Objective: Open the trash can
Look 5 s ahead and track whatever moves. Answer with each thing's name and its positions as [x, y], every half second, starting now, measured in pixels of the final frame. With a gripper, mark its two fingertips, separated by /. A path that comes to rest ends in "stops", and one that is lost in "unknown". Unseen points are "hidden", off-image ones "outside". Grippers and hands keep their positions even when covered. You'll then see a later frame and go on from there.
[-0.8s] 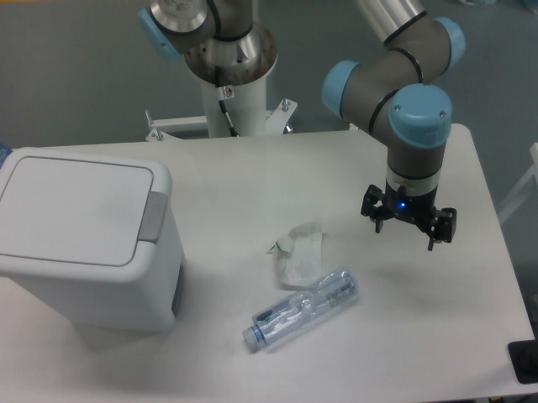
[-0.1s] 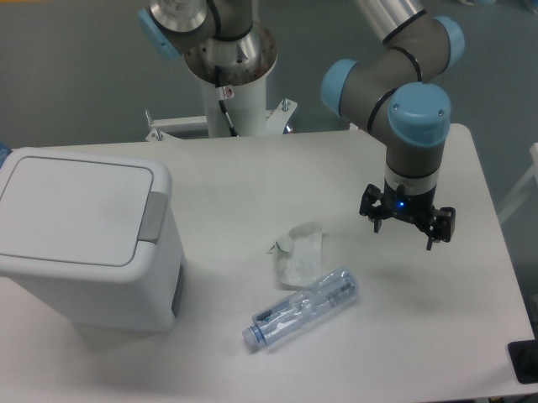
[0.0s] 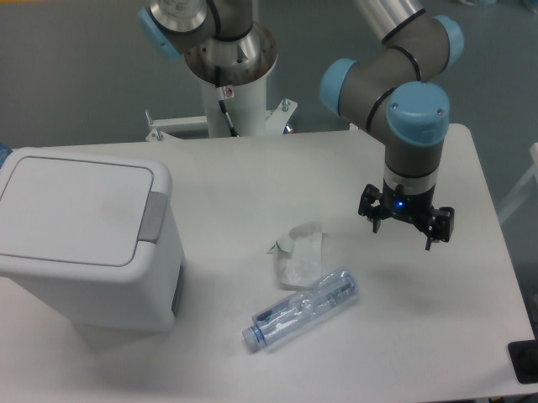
white trash can lid: [73, 211] [73, 211] [73, 211] [73, 211] [73, 211] [73, 211] [73, 211] [38, 188] [17, 175] [5, 181] [5, 181]
gripper: [429, 244]/[380, 229] [408, 248]/[357, 236] [394, 240]/[335, 236] [306, 242]/[238, 237] [248, 242]/[182, 237] [235, 229]/[171, 224] [226, 229]/[162, 224] [225, 231]/[162, 226] [225, 232]/[163, 228] [227, 229]/[162, 225] [361, 236]/[301, 241]

